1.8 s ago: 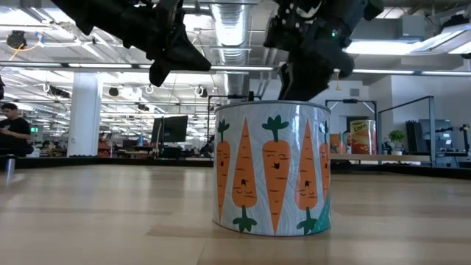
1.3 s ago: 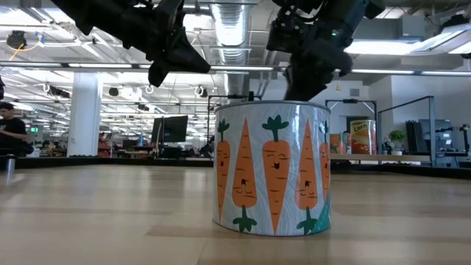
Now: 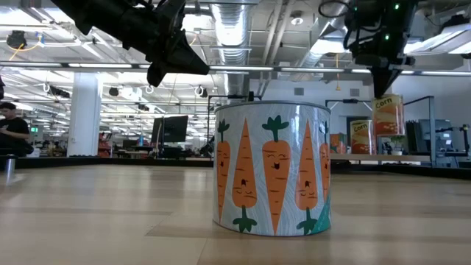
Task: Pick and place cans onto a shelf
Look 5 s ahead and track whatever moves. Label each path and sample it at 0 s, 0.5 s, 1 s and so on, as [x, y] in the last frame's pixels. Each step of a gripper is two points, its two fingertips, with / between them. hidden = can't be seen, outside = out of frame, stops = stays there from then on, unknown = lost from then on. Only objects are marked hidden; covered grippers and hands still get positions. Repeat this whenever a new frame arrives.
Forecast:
yellow corn can: [388, 116] [388, 125] [387, 132] stops
white carrot can: [272, 168] [272, 168] [272, 168] [272, 168] [272, 168] [272, 168] [272, 168] [272, 168] [272, 168] [272, 168] [284, 167]
robot's left gripper: [208, 71]/[208, 71] [208, 71]/[208, 71] [208, 72]/[208, 72] [208, 72]/[208, 72] [207, 71]/[207, 71] [190, 89]/[190, 89] [185, 76]/[185, 76] [169, 62]/[169, 62] [134, 29]/[134, 29] [121, 28]/[121, 28] [121, 28]/[121, 28]
robot's right gripper: [376, 97]/[376, 97] [377, 108]/[378, 108] [375, 114]/[375, 114] [374, 115]/[377, 115] [366, 94]/[368, 94] [341, 50]/[341, 51] [292, 50]/[307, 69] [267, 41]/[270, 54] [274, 42]/[275, 53] [256, 80]/[266, 110] [254, 128]/[264, 135]

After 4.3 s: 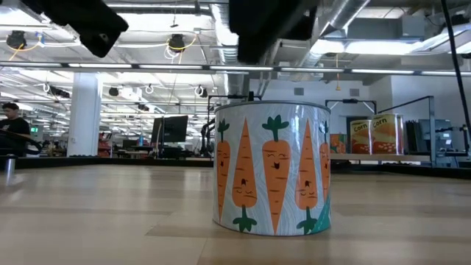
white carrot can: [272, 168] [272, 168] [297, 167] [280, 149] [279, 98] [333, 105] [352, 128] [351, 136] [349, 141] stops
robot's left gripper: [126, 26]/[126, 26] [120, 27]/[120, 27] [122, 31]/[122, 31] [124, 29]/[124, 29] [131, 37]/[131, 37] [136, 48]/[136, 48] [140, 46]/[140, 46] [139, 48]/[139, 48] [139, 49]/[139, 49] [134, 52]/[134, 52] [121, 51]/[121, 51]
robot's right gripper: [244, 43]/[251, 68] [251, 106]/[264, 120] [277, 139]/[283, 141] [289, 142]/[289, 141] [272, 77]/[272, 77] [344, 93]/[344, 93] [354, 123]/[354, 122] [350, 128]/[350, 128] [345, 128]/[347, 128] [327, 101]/[329, 102] [291, 106]/[292, 106]

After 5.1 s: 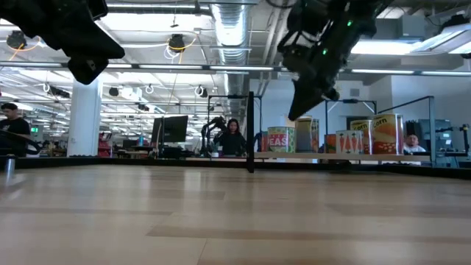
robot's left gripper: [122, 54]/[122, 54] [129, 59]/[129, 59] [126, 64]/[126, 64] [126, 66]/[126, 66] [125, 69]/[125, 69] [113, 45]/[113, 45] [19, 28]/[15, 25] outside outside outside outside
robot's right gripper: [290, 116]/[290, 116] [289, 123]/[289, 124] [285, 129]/[285, 129] [279, 141]/[279, 141] [281, 138]/[281, 139] [270, 105]/[270, 105] [285, 84]/[285, 84] [295, 91]/[295, 91] stops

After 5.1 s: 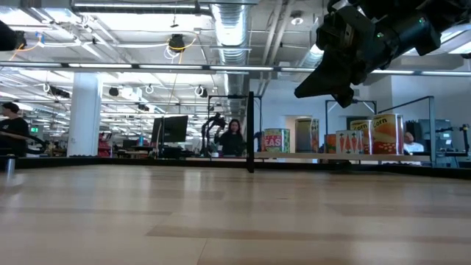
peaches can: hidden [39, 100] [206, 120] [249, 137] [261, 143] [261, 143] [269, 141] [273, 147] stops
robot's left gripper: outside [53, 69]/[53, 69] [189, 95]/[189, 95] [235, 113]/[235, 113] [245, 117]/[245, 117] [245, 117]/[245, 117] [257, 101]/[258, 99] [252, 90]/[255, 86] [224, 49]/[224, 49] [179, 59]/[179, 59] [161, 60]/[161, 60]
robot's right gripper: [294, 93]/[294, 93] [295, 92]/[296, 92] [291, 83]/[291, 83] [291, 76]/[291, 77] [292, 75]/[292, 75] [292, 76]/[292, 77] [292, 75]/[292, 78] [292, 75]/[292, 78] [285, 62]/[285, 63] [288, 63]/[289, 65] [278, 83]/[284, 88]

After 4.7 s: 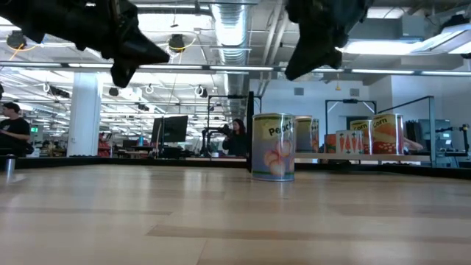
peaches can: [273, 147] [273, 147] [273, 147] [275, 147] [284, 140] [300, 122] [312, 115] [314, 125] [315, 131] stops
robot's left gripper: [170, 57]/[170, 57] [155, 60]/[155, 60] [136, 65]/[136, 65] [125, 72]/[125, 72] [124, 72]/[124, 72] [129, 67]/[129, 67] stops
robot's right gripper: [284, 73]/[286, 77] [277, 83]/[283, 89] [267, 102]/[274, 106] [271, 126]/[276, 126] [273, 123]/[273, 123] [280, 97]/[280, 97] [307, 94]/[307, 94] [309, 107]/[309, 107] [309, 113]/[310, 112] [301, 102]/[305, 101] [291, 62]/[291, 63]

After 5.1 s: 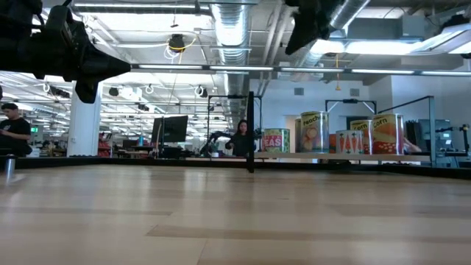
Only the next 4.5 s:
robot's right gripper: [287, 55]/[288, 56] [305, 35]/[305, 35] [342, 44]/[342, 44] [373, 41]/[373, 41] [360, 74]/[360, 74] [358, 80]/[358, 82] stops

